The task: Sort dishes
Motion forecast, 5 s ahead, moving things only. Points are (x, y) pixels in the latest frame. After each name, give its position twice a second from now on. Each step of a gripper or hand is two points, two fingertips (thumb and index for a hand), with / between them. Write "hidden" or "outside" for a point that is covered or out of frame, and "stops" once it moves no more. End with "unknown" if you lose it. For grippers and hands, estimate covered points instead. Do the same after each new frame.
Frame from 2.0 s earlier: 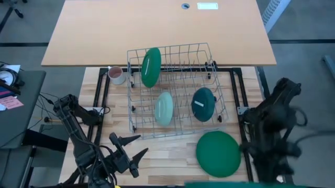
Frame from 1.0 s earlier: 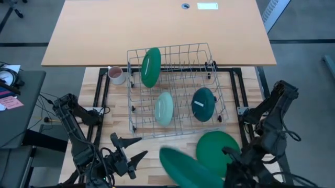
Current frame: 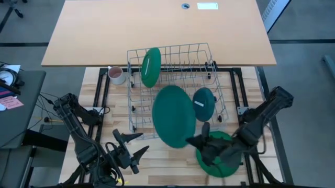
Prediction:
large teal plate: (174, 116) (174, 104) (170, 101) (167, 100) (167, 101) (167, 103) (181, 116) (197, 135) (210, 150) (239, 157) (235, 147)
robot's left gripper: (143, 134)/(149, 146) (143, 134)/(149, 146) (143, 134)/(149, 146) (143, 134)/(149, 146) (143, 134)/(149, 146) (139, 135)/(146, 147) (134, 147)/(140, 160) (135, 145)/(141, 159) (135, 146)/(141, 158) (135, 145)/(141, 158) (141, 142)/(147, 155)
robot's right gripper: (186, 141)/(186, 140) (180, 122)/(180, 122) (173, 117)/(173, 117) (171, 116)/(171, 116) (171, 116)/(171, 116) (168, 121)/(168, 121) (184, 137)/(184, 137) (210, 156)/(210, 155) (232, 177)/(232, 177) outside (252, 180)/(252, 180)

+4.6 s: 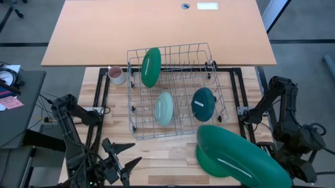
large teal plate: (244, 159) (232, 144) (223, 130) (220, 122) (216, 132) (209, 136) (218, 96) (226, 56) (224, 48) (206, 87) (197, 119)
robot's left gripper: (136, 144)/(142, 157) (143, 141)/(148, 155) (152, 142)/(155, 157) (154, 131)/(159, 144) (156, 132)/(161, 148) (156, 140)/(160, 157) (156, 158)/(156, 171) (168, 151)/(169, 157) (169, 147)/(171, 154) (167, 145)/(168, 150) (161, 153)/(163, 159)
robot's right gripper: outside (250, 179)/(250, 178) (237, 165)/(237, 165) (232, 155)/(232, 154) (242, 179)/(242, 179) (229, 173)/(229, 173) (229, 172)/(229, 172) (214, 112)/(214, 112) (252, 54)/(251, 54) (215, 110)/(214, 110) (215, 158)/(214, 158)

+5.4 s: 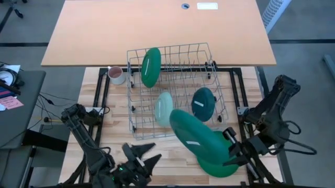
large teal plate: (202, 137) (199, 146) (197, 155) (194, 161) (192, 167) (189, 172) (187, 174) (186, 175) (184, 171) (161, 120) (151, 80)
robot's left gripper: (156, 144)/(162, 154) (153, 149)/(157, 168) (160, 142)/(164, 161) (163, 142)/(166, 160) (168, 154)/(166, 172) (169, 162)/(165, 178) (166, 176)/(164, 179) (165, 181)/(163, 183) (165, 182)/(164, 184) (144, 146)/(143, 149) (134, 103)/(134, 103)
robot's right gripper: (223, 164)/(223, 164) (221, 168)/(221, 168) (224, 175)/(223, 174) (226, 187)/(226, 187) (222, 186)/(221, 186) (220, 184)/(219, 184) (219, 183)/(219, 183) (220, 184)/(217, 182) (225, 186)/(216, 176) (227, 137)/(227, 124) (216, 121)/(218, 111)

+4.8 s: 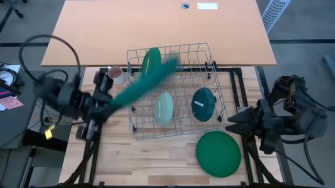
large teal plate: (144, 84) (158, 81) (164, 94) (173, 87) (171, 78) (174, 90) (178, 106) (179, 115) (180, 123) (181, 131) (166, 139)
robot's left gripper: (124, 105)/(123, 107) (147, 107)/(147, 108) (156, 124)/(156, 124) (167, 109)/(166, 109) (173, 106)/(173, 106) (167, 109)/(167, 109) (163, 121)/(162, 121) (163, 131)/(163, 131) (173, 139)/(172, 139) (176, 133)/(175, 134) (163, 139)/(163, 139)
robot's right gripper: (224, 127)/(227, 119) (211, 117)/(212, 106) (213, 130)/(212, 119) (208, 123)/(208, 114) (203, 117)/(204, 109) (209, 110)/(209, 102) (208, 123)/(204, 111) (212, 130)/(206, 119) (212, 132)/(209, 130) (197, 129)/(193, 132) (200, 143)/(196, 149)

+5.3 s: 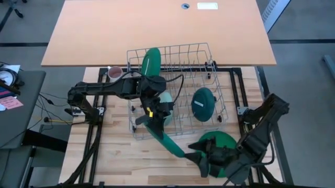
large teal plate: (164, 139) (163, 140) (161, 141) (160, 140) (161, 139) (165, 134) (165, 132) (163, 131) (175, 98) (198, 68) (201, 61)
robot's left gripper: (162, 139)/(162, 139) (160, 140)/(160, 140) (159, 140)/(158, 141) (158, 140)/(158, 141) (160, 140)/(159, 140) (167, 133)/(161, 135) (172, 120)/(162, 124) (171, 109)/(160, 113) (164, 85)/(159, 95) (146, 94)/(142, 105) (153, 95)/(155, 104)
robot's right gripper: (188, 147)/(184, 156) (176, 149)/(171, 160) (173, 152)/(170, 160) (171, 153)/(170, 156) (170, 151)/(169, 155) (170, 154)/(170, 155) (167, 158)/(167, 158) (165, 155)/(165, 155) (175, 106)/(175, 106) (227, 44)/(227, 44) (223, 38)/(223, 37)

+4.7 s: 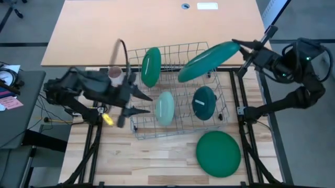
large teal plate: (209, 62) (197, 60) (184, 57) (181, 58) (178, 58) (177, 59) (176, 60) (176, 60) (175, 62) stops
human hand: outside outside (238, 175)/(242, 166) (224, 160)/(227, 150) (214, 150)/(215, 140) (207, 146)/(208, 137) (202, 144)/(204, 134) (199, 141)/(202, 132) (195, 140)/(198, 132) (194, 143)/(199, 134) (198, 147)/(205, 138)
robot's left gripper: (153, 101)/(150, 111) (152, 98)/(154, 106) (144, 105)/(147, 112) (131, 103)/(135, 109) (126, 101)/(130, 107) (120, 94)/(124, 99) (122, 94)/(127, 100) (123, 91)/(127, 97) (128, 89)/(132, 96) stops
robot's right gripper: (230, 42)/(231, 41) (211, 34)/(211, 34) (191, 36)/(191, 36) (187, 37)/(187, 37) (182, 39)/(182, 39) (180, 40)/(180, 40) (178, 41)/(178, 41) (178, 42)/(178, 42) (175, 45)/(175, 45) (174, 48)/(174, 47) (174, 48)/(173, 44)

